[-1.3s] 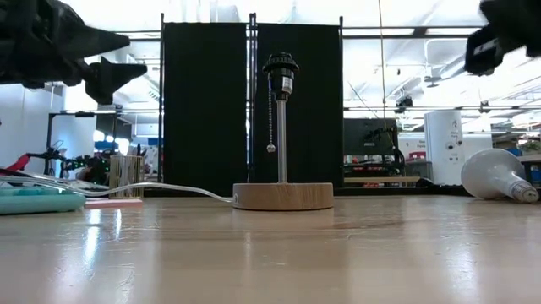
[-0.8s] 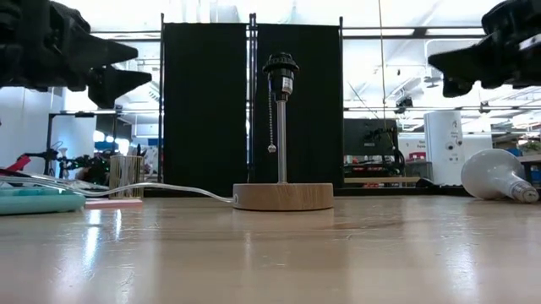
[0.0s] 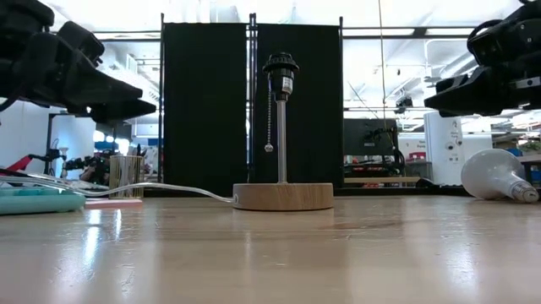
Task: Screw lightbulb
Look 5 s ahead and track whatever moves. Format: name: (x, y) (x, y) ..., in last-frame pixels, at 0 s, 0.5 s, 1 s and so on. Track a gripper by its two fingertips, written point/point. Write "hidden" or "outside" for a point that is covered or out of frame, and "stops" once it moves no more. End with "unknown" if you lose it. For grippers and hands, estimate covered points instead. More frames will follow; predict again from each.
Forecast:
robot's left gripper: (156, 108)/(141, 95) (156, 123)/(141, 114) (155, 135)/(140, 130) (154, 143)/(139, 140) stops

